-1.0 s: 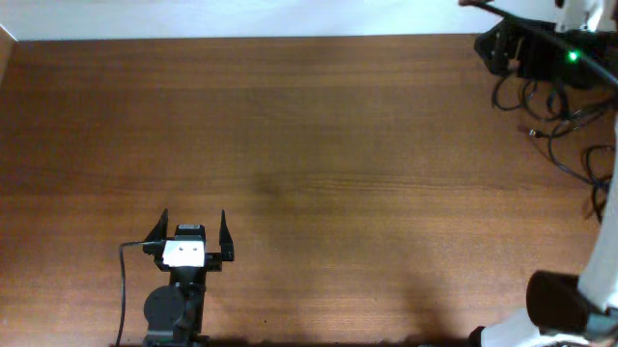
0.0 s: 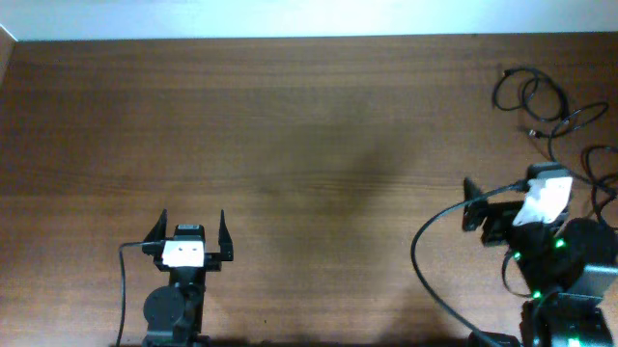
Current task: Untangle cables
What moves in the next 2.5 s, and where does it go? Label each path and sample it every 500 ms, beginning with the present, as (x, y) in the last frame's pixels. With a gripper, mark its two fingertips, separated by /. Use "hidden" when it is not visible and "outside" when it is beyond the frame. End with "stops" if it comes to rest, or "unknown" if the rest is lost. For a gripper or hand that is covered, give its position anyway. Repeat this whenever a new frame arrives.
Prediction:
robot's right gripper: (467, 181)/(525, 176) (441, 202)/(493, 193) (440, 212)/(490, 205) stops

